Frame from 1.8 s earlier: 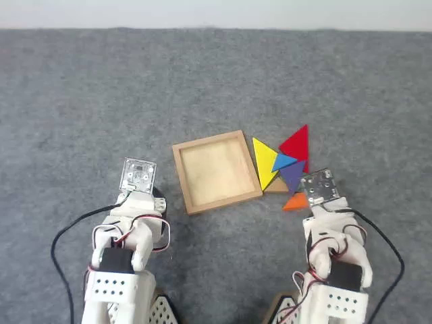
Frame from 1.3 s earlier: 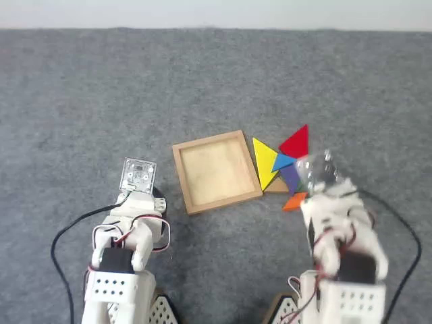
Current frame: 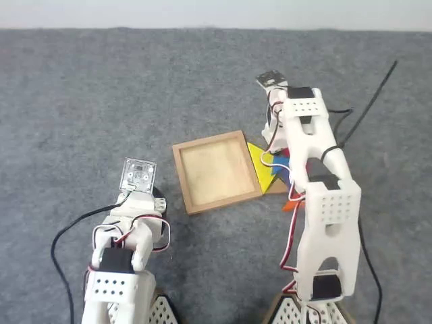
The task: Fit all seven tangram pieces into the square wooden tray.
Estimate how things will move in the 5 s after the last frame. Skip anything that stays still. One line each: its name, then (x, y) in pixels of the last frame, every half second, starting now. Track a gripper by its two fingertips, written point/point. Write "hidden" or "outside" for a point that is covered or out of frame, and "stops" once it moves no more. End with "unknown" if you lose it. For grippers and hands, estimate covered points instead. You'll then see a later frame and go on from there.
large red triangle: (298, 147) (307, 148) (317, 149) (313, 146) (311, 144) (311, 144) (311, 144) (284, 144) (258, 144) (232, 144) (219, 150)
right gripper: (279, 153)/(300, 143) (291, 151)/(314, 144) (303, 150)/(327, 145) (298, 144)/(323, 142) (296, 138)/(323, 142) (296, 136)/(321, 145) (298, 138)/(319, 146) (272, 142)/(293, 145) (246, 146)/(268, 143) (221, 150)/(242, 141) (216, 164)/(222, 144)

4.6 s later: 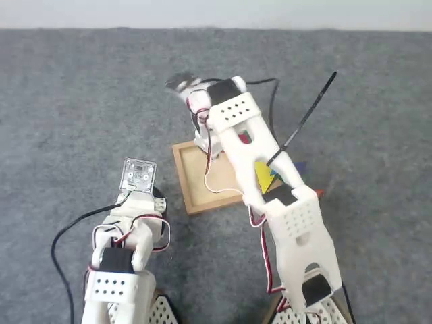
square wooden tray: (217, 172) (217, 172) (217, 172) (217, 172) (217, 172) (217, 172) (213, 172) (205, 178) (204, 193) (221, 197) (231, 199)
large red triangle: (229, 140) (216, 153) (212, 160) (212, 160) (212, 160) (212, 160) (208, 160) (200, 165) (201, 179) (215, 185) (223, 189)
right gripper: (219, 148)/(238, 135) (215, 168)/(219, 146) (215, 171)/(217, 146) (228, 142)/(241, 122) (242, 170)/(258, 153) (253, 187)/(269, 172) (247, 192)/(264, 178) (240, 195)/(256, 182) (244, 210)/(261, 197) (264, 205)/(283, 195) (269, 201)/(287, 192)

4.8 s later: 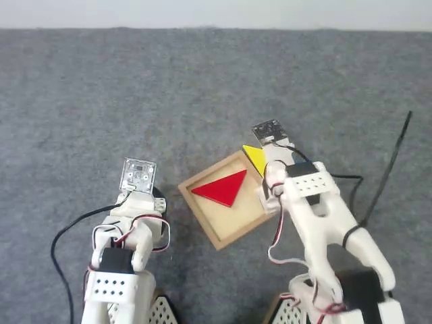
square wooden tray: (231, 199) (231, 199) (231, 196) (230, 187) (232, 182) (235, 180) stops
large red triangle: (223, 189) (223, 189) (223, 184) (221, 170) (224, 163) (229, 160) stops
large yellow triangle: (263, 164) (263, 164) (263, 164) hidden hidden hidden (280, 156) (280, 156) (280, 156) (280, 156) (278, 161)
purple triangle: hidden hidden (299, 175) hidden hidden hidden (312, 173) (323, 168) hidden hidden hidden
right gripper: (277, 202)/(296, 194) (257, 200)/(274, 190) (245, 191)/(261, 182) (246, 173)/(264, 166) (256, 167)/(275, 161) (274, 168)/(293, 162) (292, 166)/(311, 162) (311, 159)/(331, 159) (302, 158)/(322, 155) (274, 163)/(294, 153) (271, 166)/(292, 155)

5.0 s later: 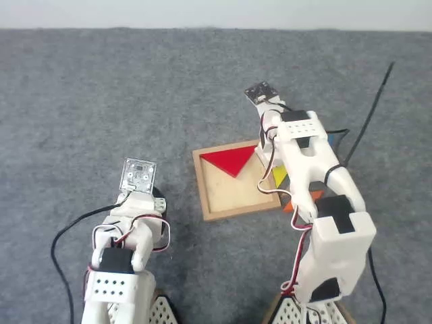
square wooden tray: (236, 180) (231, 182) (225, 182) stops
large red triangle: (230, 159) (227, 161) (222, 161) stops
large yellow triangle: (278, 161) (278, 171) (276, 173) (276, 173) (276, 173) (277, 175) (280, 177) stops
right gripper: (271, 166)/(292, 155) (269, 178)/(290, 168) (265, 179)/(287, 170) (265, 180)/(287, 171) (266, 181)/(288, 172) (269, 181)/(290, 173) (273, 183)/(294, 175) stops

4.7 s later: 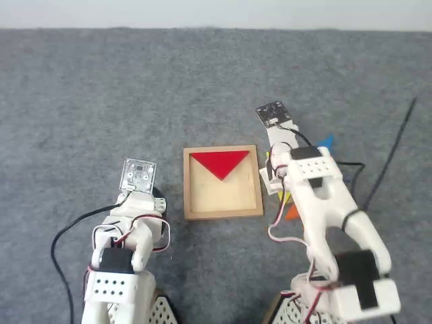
large yellow triangle: (281, 178) (281, 178) (281, 178) (281, 178) (282, 179) (283, 180) (283, 179) (282, 179) (284, 177) (284, 176) (287, 169)
right gripper: (275, 187)/(297, 178) (274, 186)/(296, 177) (274, 184)/(295, 175) (274, 183)/(296, 173) (275, 182)/(297, 173) (276, 183)/(297, 175) (275, 184)/(297, 174) (276, 180)/(297, 172) (277, 178)/(298, 171) (277, 180)/(298, 171) (279, 176)/(300, 167)

